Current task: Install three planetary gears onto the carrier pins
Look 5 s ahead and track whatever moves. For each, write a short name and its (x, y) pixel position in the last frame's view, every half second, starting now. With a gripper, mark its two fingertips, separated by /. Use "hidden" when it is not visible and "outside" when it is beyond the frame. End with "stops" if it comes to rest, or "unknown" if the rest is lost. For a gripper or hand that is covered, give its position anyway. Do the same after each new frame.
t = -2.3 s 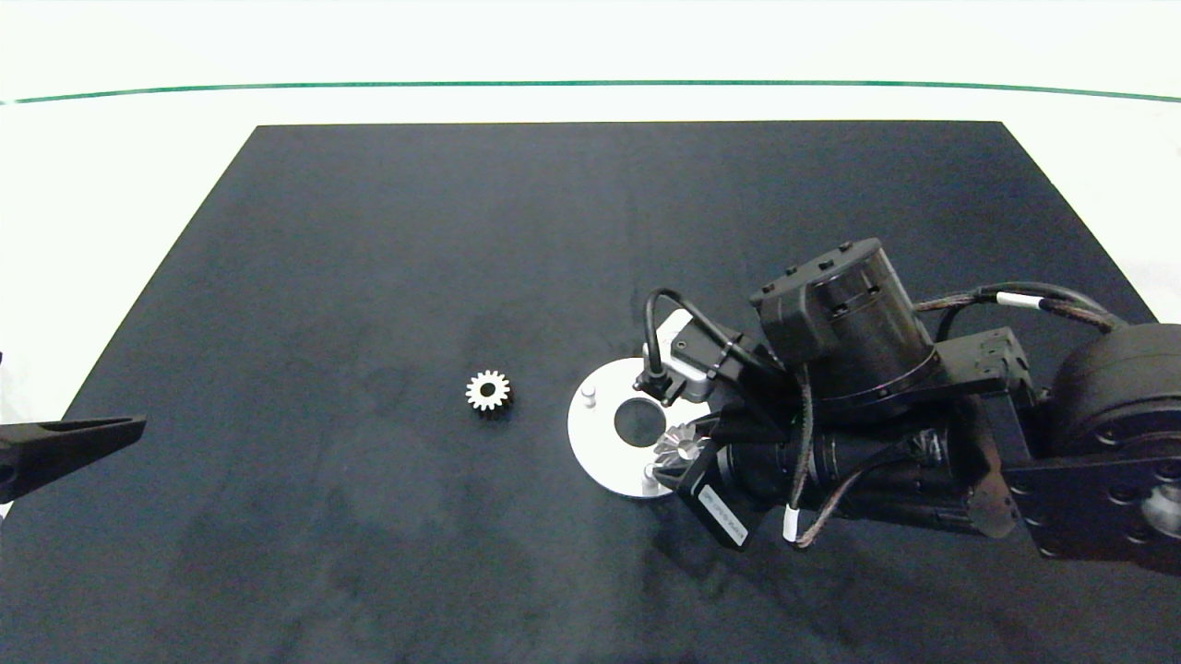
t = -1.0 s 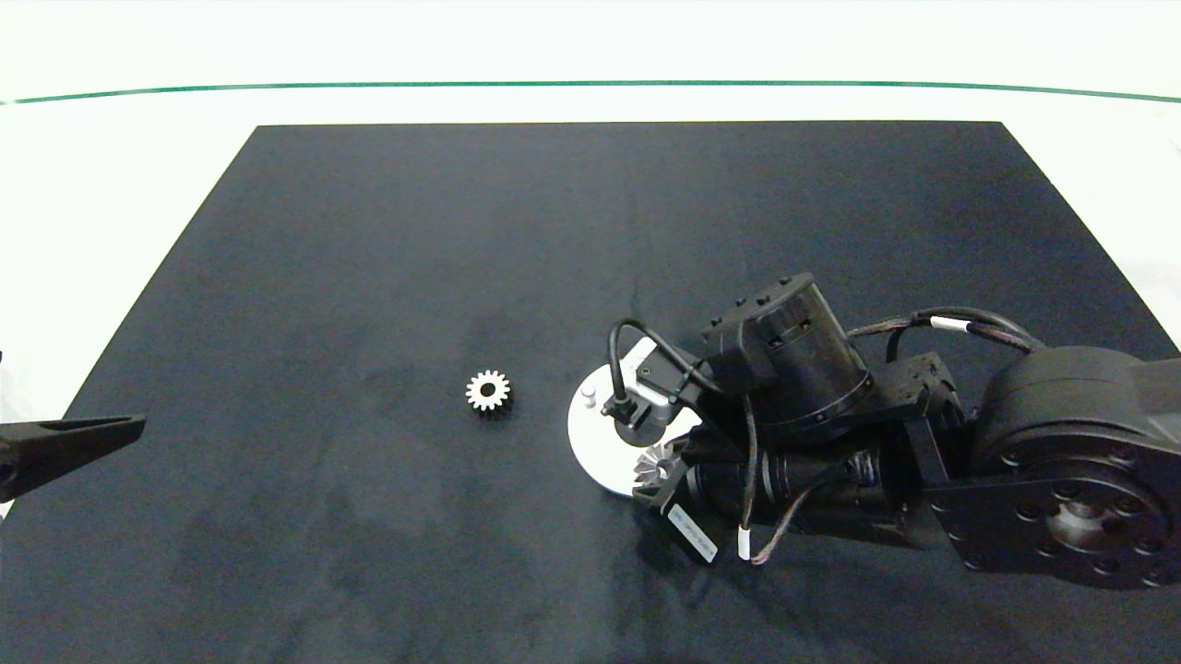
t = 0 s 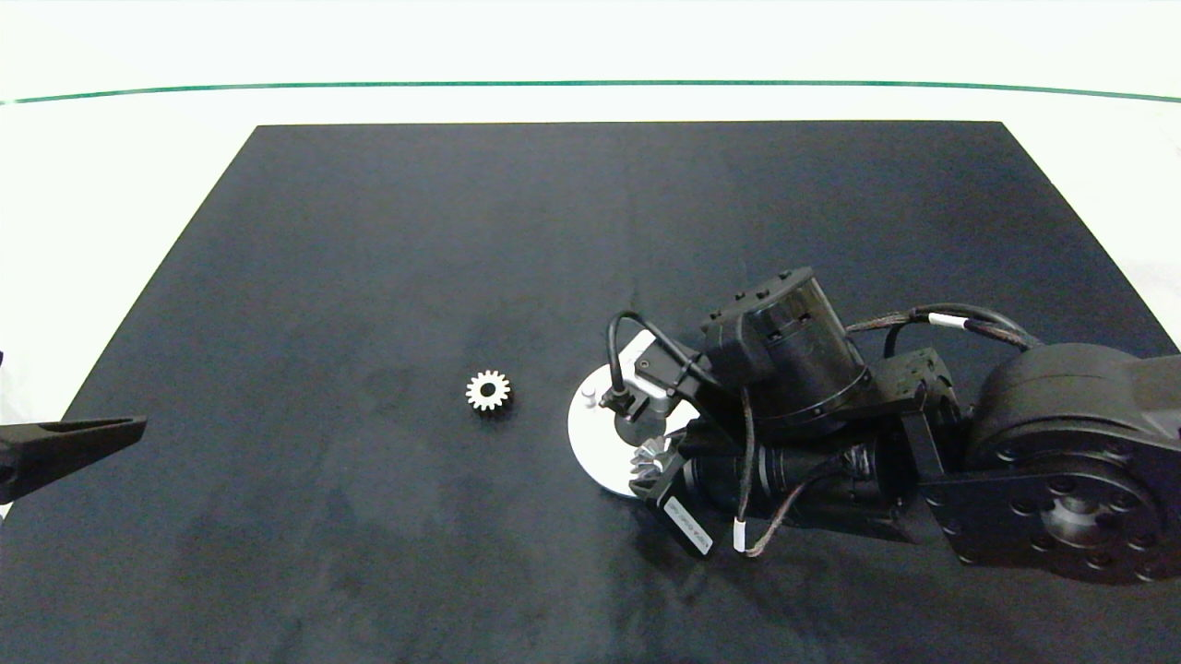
robot's right gripper: (646, 467)/(659, 450) (647, 476)/(660, 458) (644, 479)/(657, 461) (645, 476)/(658, 458) (646, 475)/(658, 457) (645, 476)/(657, 459) (642, 476)/(655, 458) (616, 517)/(679, 426) (623, 509)/(688, 419) (726, 388)/(803, 327) (733, 355)/(814, 311)

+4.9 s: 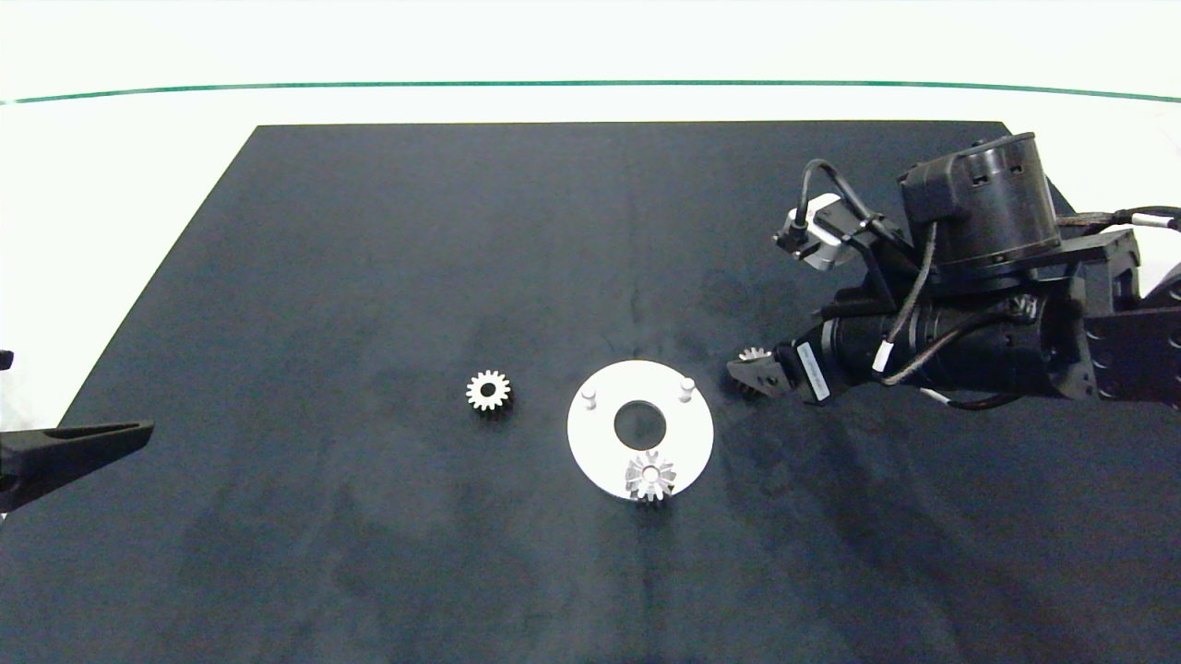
small silver gear: (755, 365) (755, 365) (755, 365) (755, 365) (755, 365) (758, 361) (751, 359) (726, 358) (701, 365) (690, 375) (691, 381)
robot's right gripper: (738, 362)/(818, 313) (734, 372)/(810, 329) (739, 376)/(801, 340) (734, 366)/(784, 338) (743, 375)/(779, 354) (747, 371)/(773, 356) (745, 365)/(769, 350) (713, 362)/(739, 343) (683, 373)/(707, 354) (678, 383)/(701, 365) (680, 388)/(703, 370)

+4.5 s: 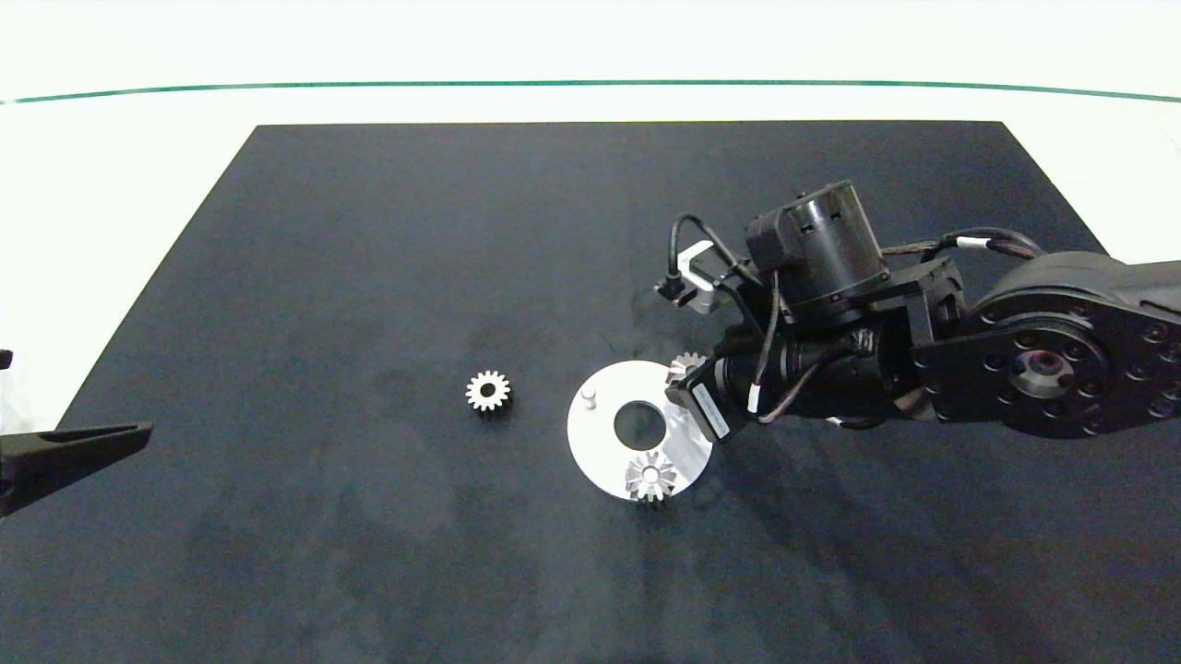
robot's left gripper: outside/(144, 433) (0, 364)/(145, 436) (3, 364)/(146, 436) (7, 364)/(149, 437) (5, 362)/(148, 435) (41, 335)/(184, 387) (132, 287)/(262, 322) (316, 374)/(414, 430) (424, 385)/(502, 449) (473, 373)/(542, 437) (478, 363)/(545, 422)
robot's right gripper: (678, 383)/(701, 365) (679, 388)/(703, 370) (656, 412)/(728, 355) (636, 416)/(712, 350) (545, 411)/(631, 333) (589, 416)/(674, 342) (827, 436)/(935, 370) (977, 367)/(1116, 329) (997, 348)/(1142, 313) stops

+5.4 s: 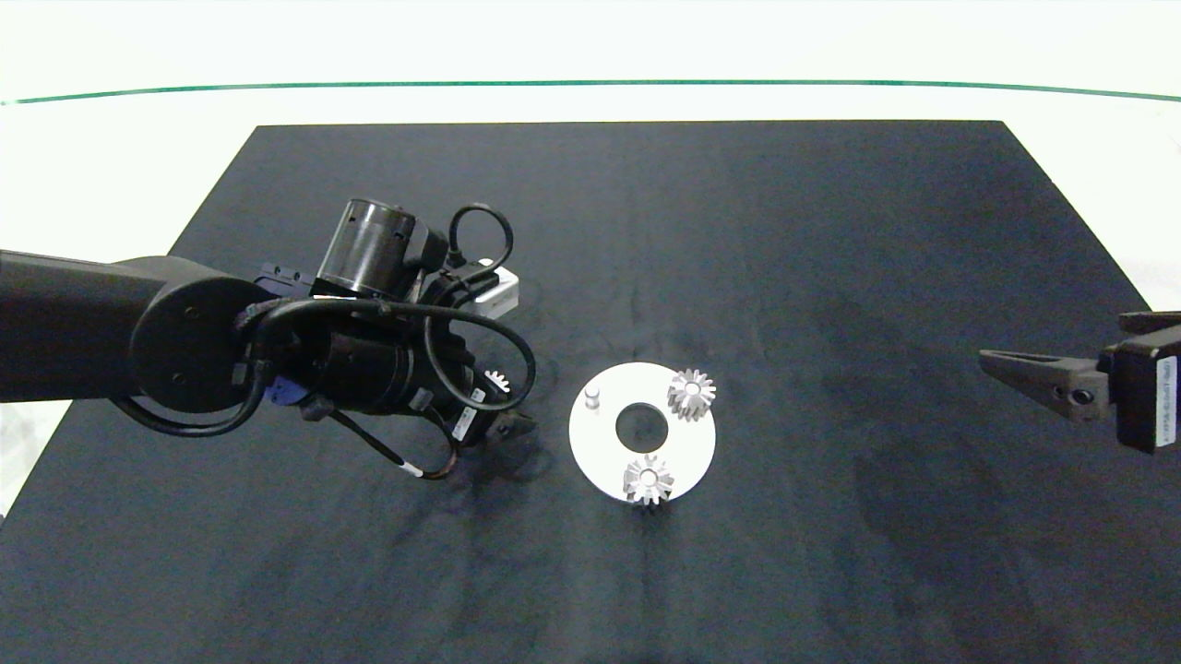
small silver gear: (487, 391) (487, 391) (490, 393) (494, 394) (496, 396) (515, 376) (541, 370) (567, 373) (593, 377) stops
robot's left gripper: (470, 369)/(529, 421) (473, 373)/(522, 418) (483, 377)/(522, 412) (486, 387)/(515, 414) (490, 397)/(509, 414) (504, 370)/(519, 384) (557, 356)/(573, 373) (572, 370)/(587, 387) (598, 373)/(613, 390) stops

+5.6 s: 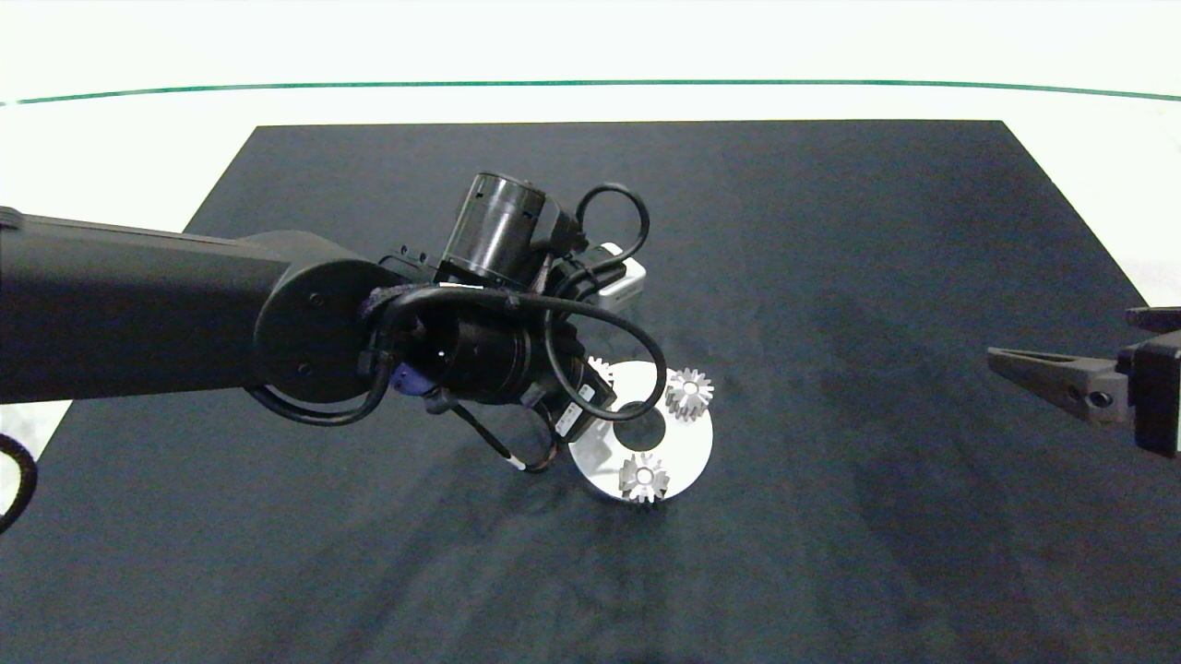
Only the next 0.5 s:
robot's left gripper: (588, 371)/(603, 388) (562, 343)/(627, 416)

